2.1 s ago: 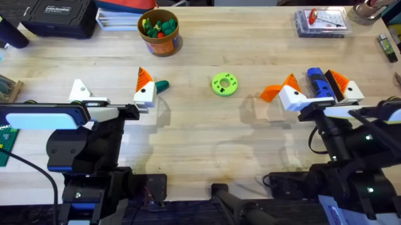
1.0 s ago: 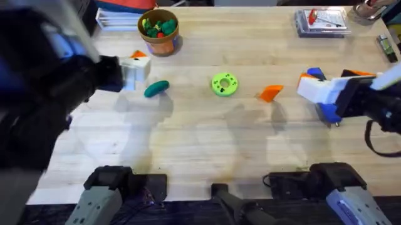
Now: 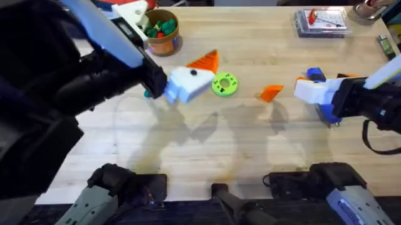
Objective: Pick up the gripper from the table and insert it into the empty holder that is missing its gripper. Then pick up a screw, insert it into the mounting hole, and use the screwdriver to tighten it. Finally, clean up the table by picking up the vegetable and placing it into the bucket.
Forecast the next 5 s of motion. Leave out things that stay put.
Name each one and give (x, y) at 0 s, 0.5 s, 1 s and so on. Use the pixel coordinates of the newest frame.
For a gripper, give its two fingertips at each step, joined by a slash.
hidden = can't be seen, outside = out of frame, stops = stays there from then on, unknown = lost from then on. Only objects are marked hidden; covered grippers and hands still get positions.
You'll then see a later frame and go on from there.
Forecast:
left gripper: (145, 1)/(217, 49) (151, 13)/(219, 64) (147, 44)/(211, 87) (153, 72)/(208, 109) (163, 84)/(210, 122) (169, 89)/(212, 128) stops
right gripper: (298, 78)/(338, 74) (298, 78)/(338, 74) (298, 78)/(338, 74) (298, 78)/(338, 74) (298, 78)/(338, 74) (298, 78)/(338, 74) (297, 78)/(338, 74) (293, 81)/(331, 76) (276, 99)/(303, 89) (265, 102)/(284, 90) (270, 96)/(276, 91)

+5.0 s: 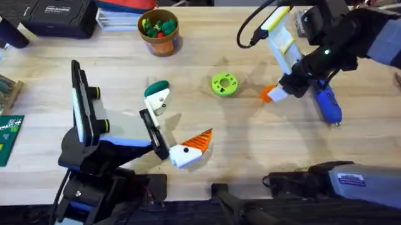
orange gripper finger: (271, 93) (261, 86) (251, 79) (229, 81) (200, 90) (188, 96) (184, 96) (179, 94) (173, 93) (168, 91) (167, 91)
left gripper: (169, 89)/(212, 128) (169, 89)/(212, 128) (169, 89)/(212, 128) (169, 89)/(212, 128) (169, 89)/(212, 128) (169, 89)/(212, 128) (169, 89)/(212, 128) (165, 88)/(210, 124) (162, 86)/(207, 119) (158, 85)/(205, 114) (157, 84)/(204, 112)
right gripper: (270, 96)/(276, 91) (258, 87)/(263, 86) (247, 77)/(250, 80) (227, 79)/(231, 84) (202, 88)/(208, 94) (196, 91)/(201, 100) (191, 90)/(197, 100) (184, 87)/(191, 99) (178, 85)/(184, 97) (172, 83)/(178, 96) (171, 84)/(176, 97)

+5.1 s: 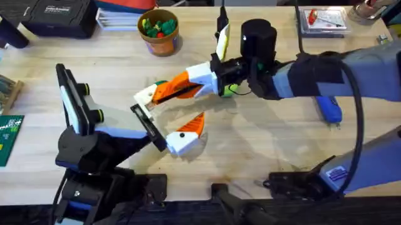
orange gripper finger: (167, 91) (166, 92) (162, 92) (163, 93) (167, 96) (170, 98) stops
left gripper: (157, 84)/(204, 111) (156, 84)/(203, 111) (156, 83)/(204, 112) (160, 83)/(205, 113) (181, 87)/(208, 119) (190, 91)/(210, 123) (190, 94)/(211, 125) stops
right gripper: (170, 84)/(176, 97) (167, 86)/(174, 98) (160, 86)/(167, 98) (160, 86)/(168, 98) (159, 86)/(170, 96) (171, 70)/(180, 81) (191, 43)/(197, 58) (209, 21)/(213, 39) (214, 40)/(230, 49) (215, 73)/(232, 73) (217, 87)/(228, 84)

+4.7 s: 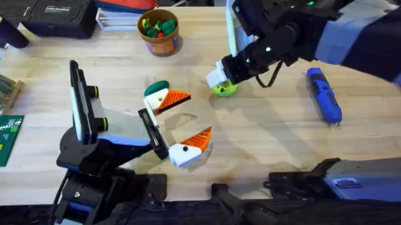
right gripper: (215, 85)/(229, 82) (218, 88)/(227, 85) (221, 91)/(224, 89) (222, 87)/(225, 85) (216, 71)/(219, 70) (188, 62)/(192, 61) (163, 83)/(167, 82) (157, 95)/(161, 94) (156, 99)/(160, 97) (156, 101)/(160, 99) (184, 113)/(196, 101)

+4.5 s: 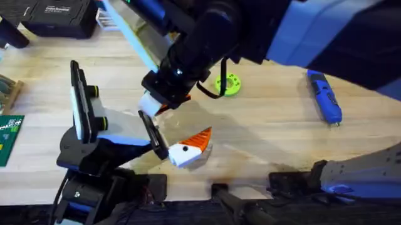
orange gripper finger: (172, 101) (173, 102) (174, 103) (178, 108) (183, 114) stops
small black screw: hidden hidden hidden (165, 108) (169, 115) stops
blue electric screwdriver: (325, 96) (325, 96) (325, 96) (325, 96) (325, 96) (325, 96) (325, 96) (325, 96) (325, 93) (352, 59) (320, 42)
left gripper: (190, 97)/(211, 127) (191, 99)/(210, 125) (192, 100)/(210, 124) (196, 104)/(206, 119) (200, 110)/(202, 112) stops
right gripper: (156, 101)/(160, 99) (184, 113)/(196, 101) (211, 124)/(231, 104) (228, 130)/(252, 104) (248, 106)/(275, 88) (283, 76)/(315, 68) (293, 85)/(325, 78) (306, 86)/(328, 82) (313, 78)/(332, 78) (344, 41)/(362, 41) (319, 20)/(340, 22)

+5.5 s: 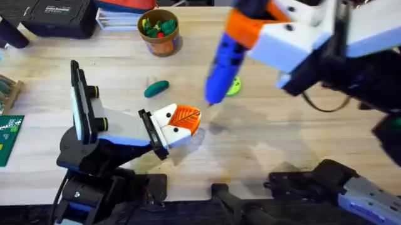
blue electric screwdriver: (234, 44) (184, 46) (164, 49) (162, 48) (165, 49) (168, 51) (166, 53) (177, 38) (222, 38) (294, 63) (300, 85)
right gripper: (228, 26)/(249, 5) (169, 38)/(186, 14) (147, 47)/(160, 23) (144, 45)/(158, 22) (146, 44)/(161, 21) (149, 45)/(163, 22) (148, 47)/(162, 24) (160, 29)/(175, 11) (206, 28)/(221, 15) (276, 57)/(290, 49) (280, 79)/(293, 71)

